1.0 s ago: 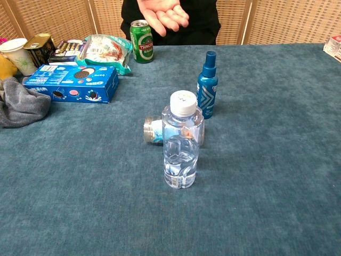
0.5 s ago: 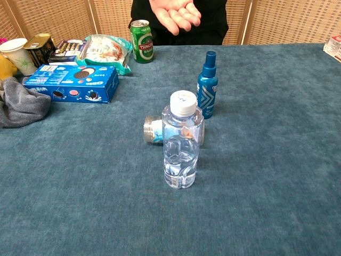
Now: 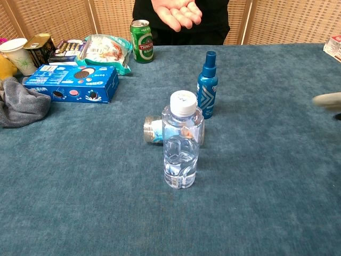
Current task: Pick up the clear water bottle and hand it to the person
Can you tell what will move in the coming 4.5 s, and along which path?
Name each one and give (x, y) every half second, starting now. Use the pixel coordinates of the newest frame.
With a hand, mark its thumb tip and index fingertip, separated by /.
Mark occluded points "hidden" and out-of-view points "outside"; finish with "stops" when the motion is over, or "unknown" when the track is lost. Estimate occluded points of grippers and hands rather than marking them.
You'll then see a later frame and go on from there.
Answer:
clear water bottle: (182, 142) (182, 142) (182, 142) (182, 142) (183, 142) (188, 139) (198, 114) (235, 2) hidden hidden
clear tube of pencils: (174, 131) (174, 131) (174, 131) (172, 131) (166, 130) stops
human hand on the left: (177, 30) (180, 19) (181, 13) (176, 15) (176, 17) (182, 19) (185, 21) (186, 22) (200, 19) hidden
right robot hand: (340, 140)/(313, 100) (305, 149)/(263, 98) (249, 171)/(223, 102) (212, 171)/(194, 102) (190, 166)/(179, 100) (187, 160)/(181, 104) (194, 140)/(195, 80) outside outside outside

